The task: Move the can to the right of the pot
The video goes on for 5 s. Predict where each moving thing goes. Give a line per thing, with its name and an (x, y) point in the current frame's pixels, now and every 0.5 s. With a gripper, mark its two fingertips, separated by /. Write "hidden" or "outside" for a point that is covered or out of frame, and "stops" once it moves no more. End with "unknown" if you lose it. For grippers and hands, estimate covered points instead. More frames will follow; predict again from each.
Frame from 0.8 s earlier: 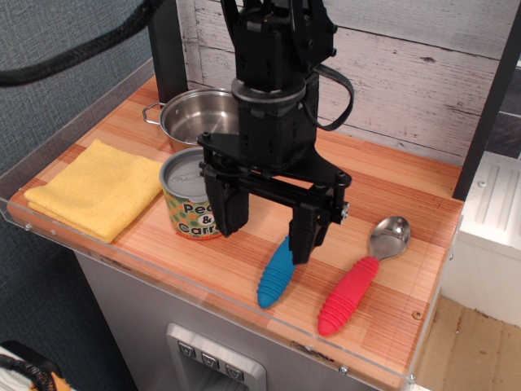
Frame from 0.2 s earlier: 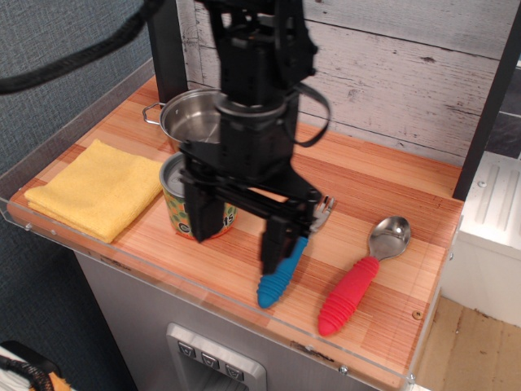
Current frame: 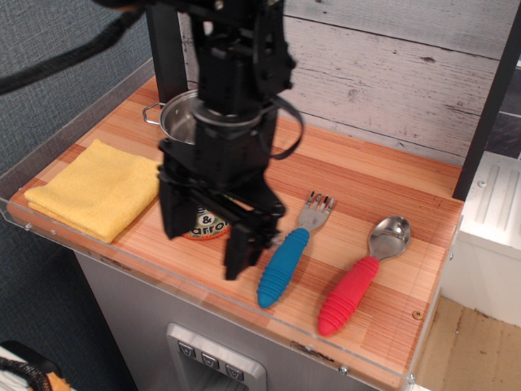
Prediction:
peas and carrots can: (199, 193) (199, 193) (199, 193) (204, 191) (224, 183) (244, 170) (266, 160) (284, 152) (309, 143) (330, 139) (336, 139)
black robot gripper: (177, 235)/(235, 276) (123, 213)/(163, 259) (116, 204)/(145, 248) (136, 193)/(163, 234) (166, 177)/(195, 215) (190, 164)/(222, 198) (215, 153)/(249, 186) (233, 145)/(268, 176) (259, 136)/(294, 166) (280, 130)/(315, 160) (265, 132)/(305, 160)

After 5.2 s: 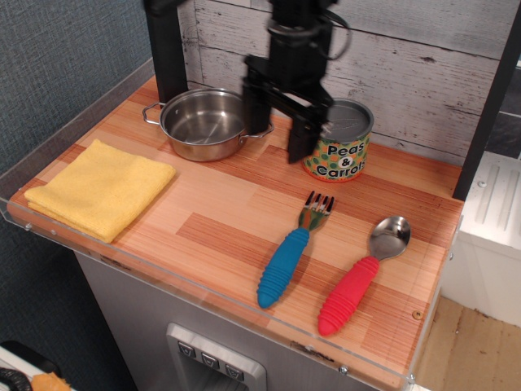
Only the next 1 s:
black robot gripper: (256, 133)/(298, 160) (183, 137)/(237, 156) (105, 139)/(173, 149)

